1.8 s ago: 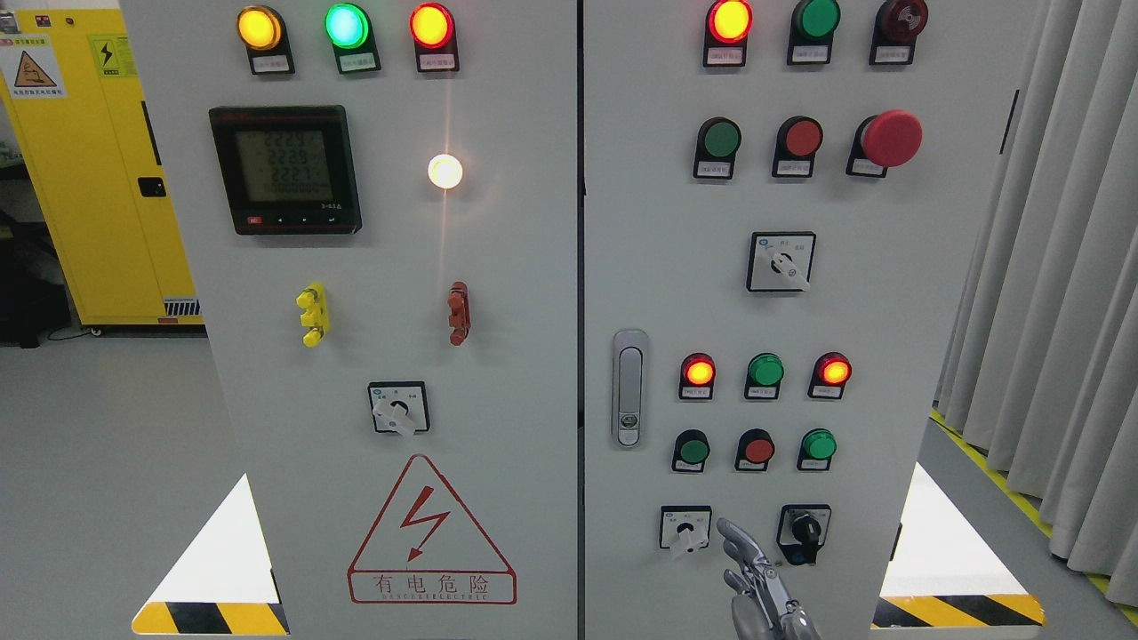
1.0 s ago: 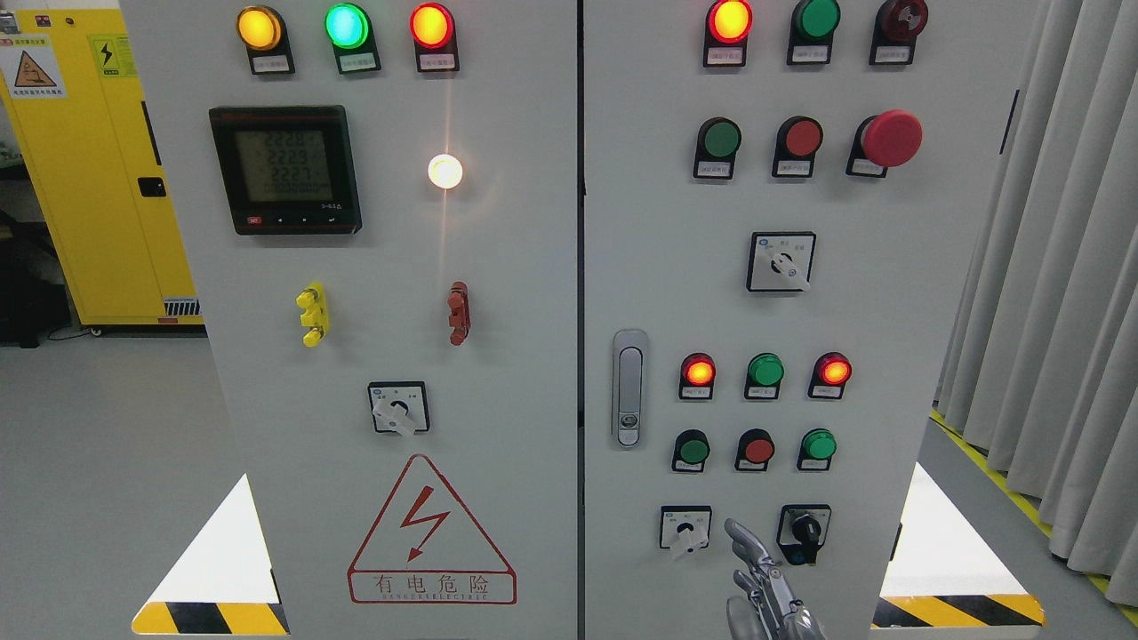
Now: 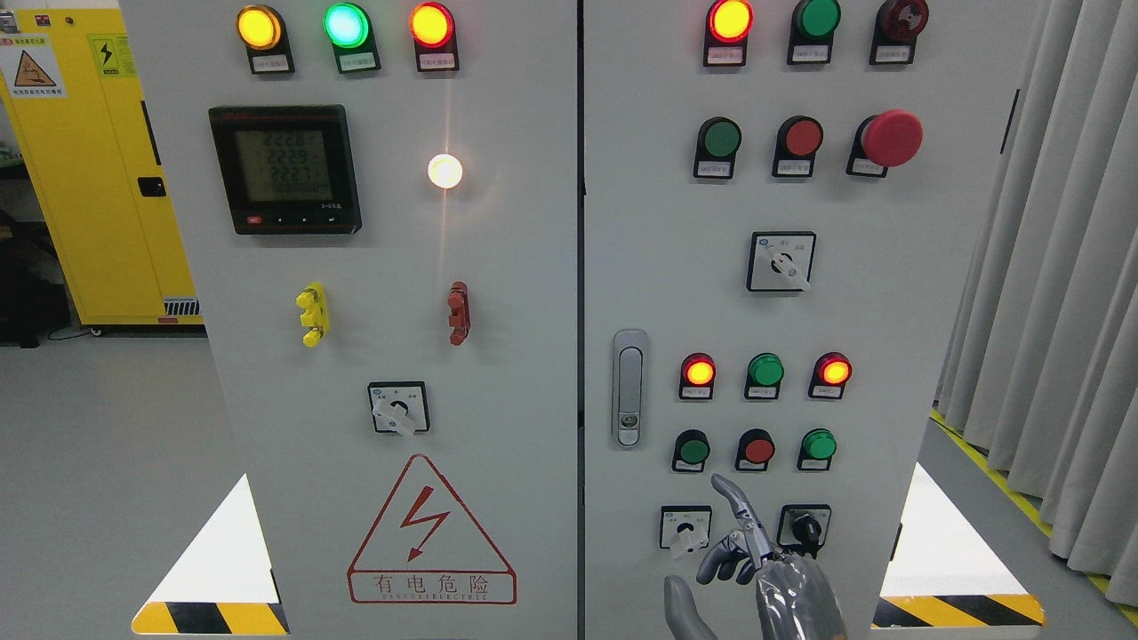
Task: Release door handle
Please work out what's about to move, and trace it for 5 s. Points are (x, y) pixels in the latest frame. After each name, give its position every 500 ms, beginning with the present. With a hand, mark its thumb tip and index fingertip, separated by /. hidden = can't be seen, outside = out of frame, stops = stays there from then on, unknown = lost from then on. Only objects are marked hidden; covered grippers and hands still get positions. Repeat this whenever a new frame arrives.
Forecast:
grey robot hand: (672, 580)/(715, 478) (645, 569)/(681, 466) (620, 552)/(654, 451) (607, 535)/(639, 435) (598, 522)/(630, 425) (595, 515)/(626, 421) stops

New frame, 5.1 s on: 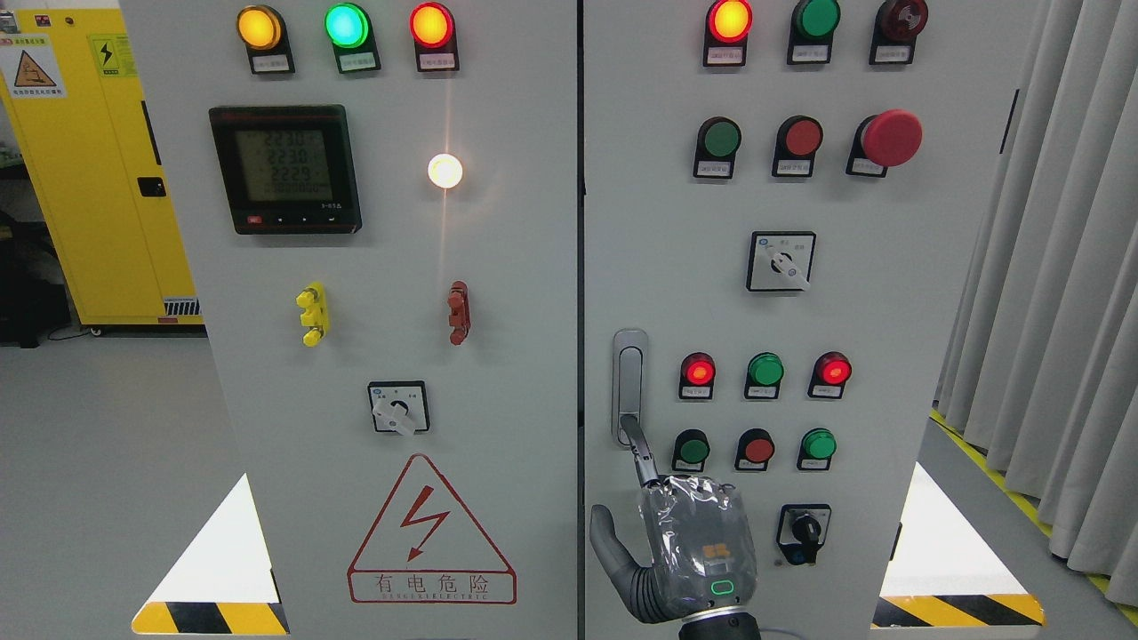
grey robot hand: (599, 508)/(628, 418) (599, 510)/(628, 418) (599, 514)/(628, 418) (599, 517)/(628, 419) (599, 519)/(628, 421) (599, 523)/(628, 426) (599, 527)/(626, 429) (601, 527)/(627, 429) (602, 525)/(630, 428) (603, 523)/(626, 441) (625, 510)/(634, 484)

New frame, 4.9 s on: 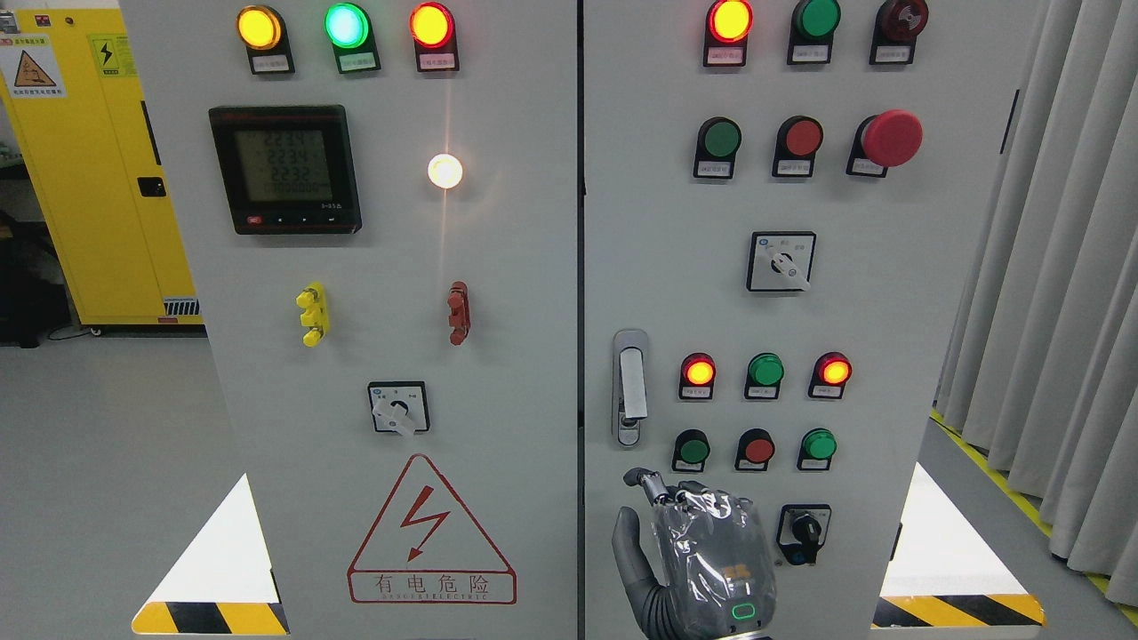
grey robot hand: (626, 510)/(629, 478) (622, 508)/(656, 512) (608, 492)/(672, 516) (611, 464)/(673, 488) (613, 439)/(673, 464) (608, 429)/(669, 456) (608, 420)/(667, 449) (610, 413)/(667, 443) stops

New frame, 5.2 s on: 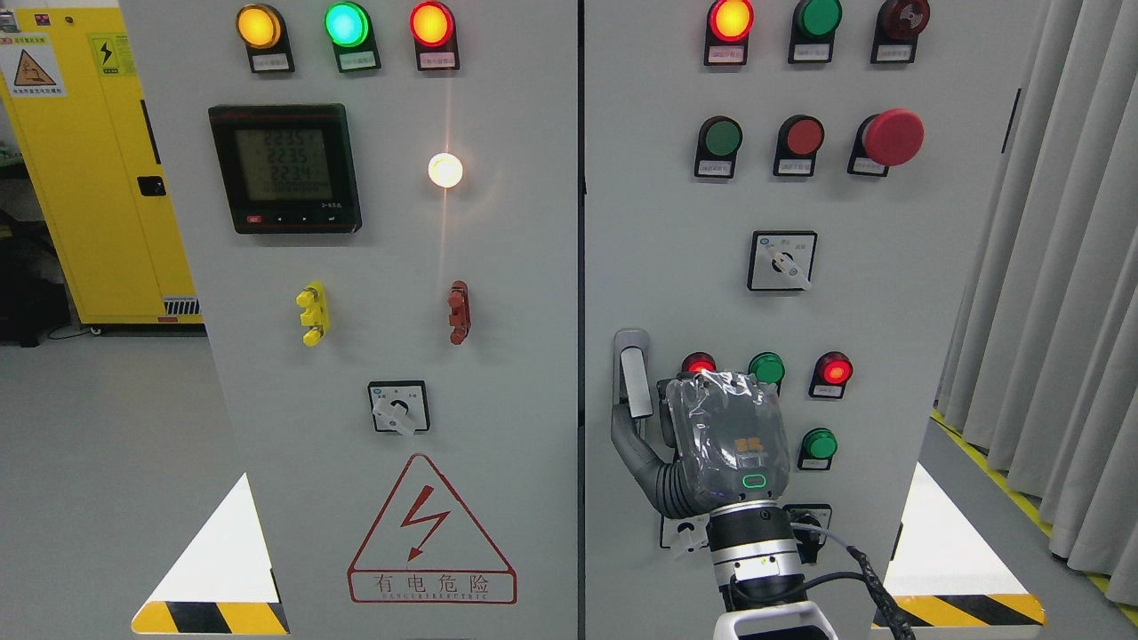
grey robot hand: (619, 407)/(670, 443) (624, 405)/(673, 443) (627, 405)/(675, 442) (629, 404)/(677, 441) (633, 404)/(679, 441) (635, 402)/(681, 441) (637, 402)/(683, 441) (640, 400)/(688, 438) (644, 399)/(693, 436) stops

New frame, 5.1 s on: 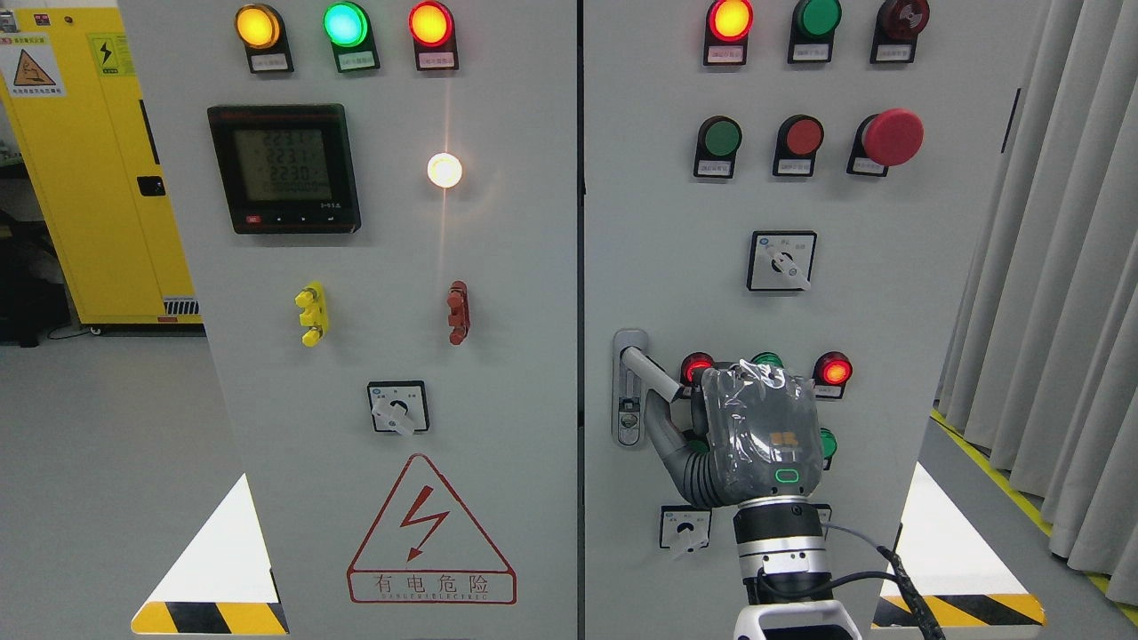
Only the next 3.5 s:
grey robot hand: (653, 395)/(699, 428) (654, 388)/(701, 426) (654, 386)/(703, 424) (655, 385)/(705, 423) (657, 383)/(709, 421) (662, 385)/(715, 422) (676, 415)/(724, 446) (690, 452)/(729, 464)

